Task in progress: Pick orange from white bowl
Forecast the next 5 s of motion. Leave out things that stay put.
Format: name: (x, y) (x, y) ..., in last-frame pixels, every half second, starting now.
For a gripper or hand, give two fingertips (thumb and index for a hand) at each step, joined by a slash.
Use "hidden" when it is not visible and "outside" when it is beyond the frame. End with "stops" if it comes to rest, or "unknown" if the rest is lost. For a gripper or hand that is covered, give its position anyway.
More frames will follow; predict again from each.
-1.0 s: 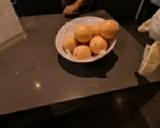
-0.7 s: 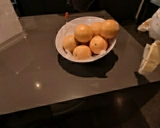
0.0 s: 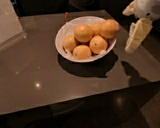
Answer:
orange: (110, 29) (110, 29) (110, 29) (110, 29) (110, 29) (110, 29) (109, 28) (109, 26) (107, 23) (112, 18) (121, 23)
white bottle with red label: hidden (48, 2) (48, 8) (48, 8) (48, 8) (48, 8) (48, 8) (48, 8) (48, 8) (48, 8) hidden
robot gripper: (128, 51)/(124, 13) (117, 40)/(114, 5) (114, 37)/(110, 2) (111, 39)/(109, 8) (109, 40)/(108, 13) (108, 40)/(106, 17) (107, 38)/(106, 20) (106, 36)/(105, 20) (104, 34)/(104, 17) (109, 31)/(108, 12) (117, 37)/(116, 16)
human hand on the left: outside outside outside outside (40, 1)/(42, 4) (44, 1)/(46, 3) (35, 1)/(37, 5) (29, 2)/(31, 5) (34, 0)/(35, 3) (44, 2)/(46, 3) outside
human hand on the right: outside outside (49, 0)/(40, 1) (56, 4)/(54, 6) outside outside outside outside outside outside outside

